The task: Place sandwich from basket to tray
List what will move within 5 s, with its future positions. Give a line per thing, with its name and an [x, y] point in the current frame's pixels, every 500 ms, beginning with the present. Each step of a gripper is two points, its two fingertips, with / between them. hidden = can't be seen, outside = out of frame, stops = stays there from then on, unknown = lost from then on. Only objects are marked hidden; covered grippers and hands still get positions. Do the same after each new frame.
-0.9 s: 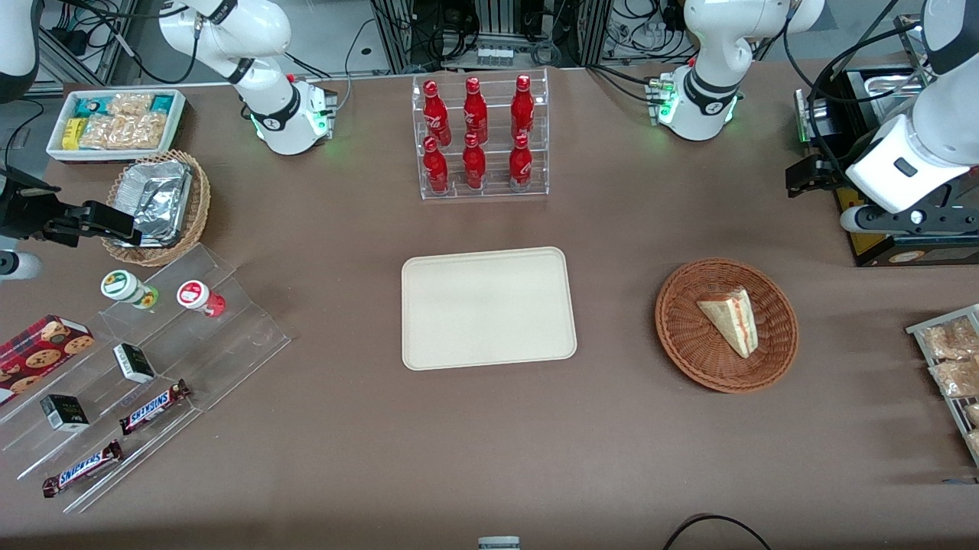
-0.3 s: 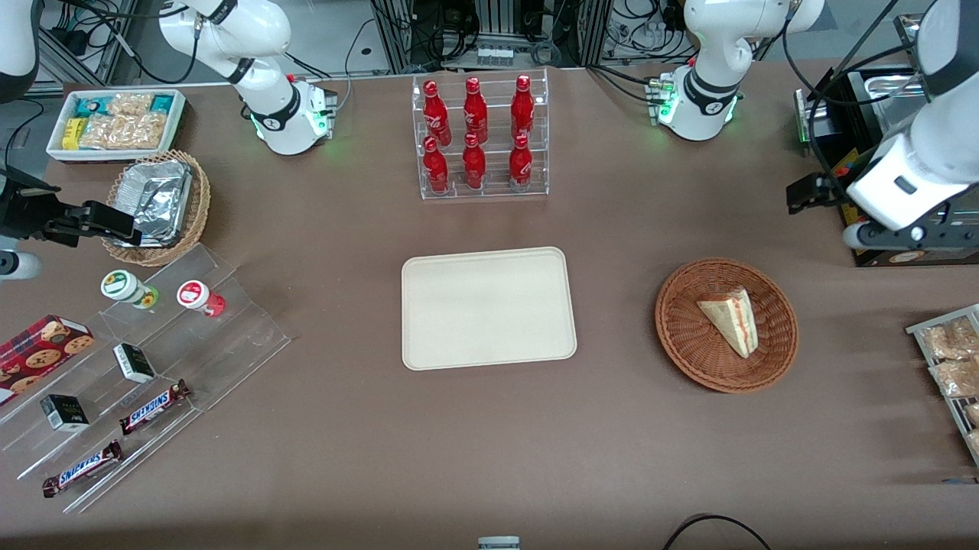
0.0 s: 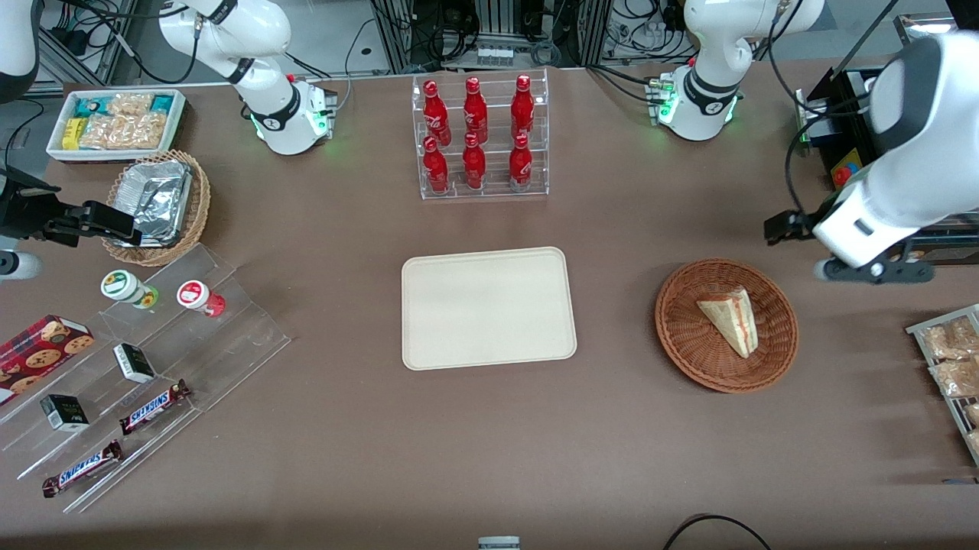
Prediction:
triangular sandwich: [731, 321] [731, 321] [731, 321] [731, 321] [731, 321] [731, 321] [733, 322] [729, 325] [687, 326] [597, 318] [519, 309]
gripper: [771, 240]/[829, 242] [743, 274]/[794, 274] [728, 301]/[775, 297] [726, 306]/[767, 290] [724, 310]/[760, 290] [722, 312]/[756, 291] [724, 312]/[741, 298] [736, 313]/[744, 308] [695, 309]/[702, 307] [591, 300]/[599, 299] [514, 291]/[521, 290]

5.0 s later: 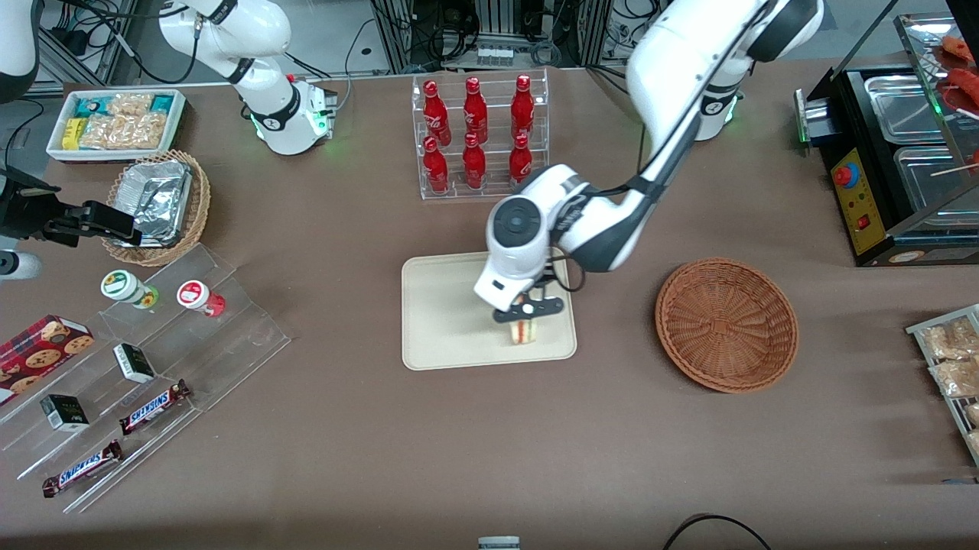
triangular sandwich: [522, 310] [495, 303] stops
gripper: [518, 292]/[525, 291] [492, 284]/[499, 283] [490, 289]/[496, 288] [489, 292]/[495, 291] [477, 296]/[504, 289] [467, 292]/[509, 280] [520, 300]/[568, 298] [613, 305]/[665, 311] [690, 287]/[745, 294] [746, 256]/[806, 265] [785, 221]/[847, 229]

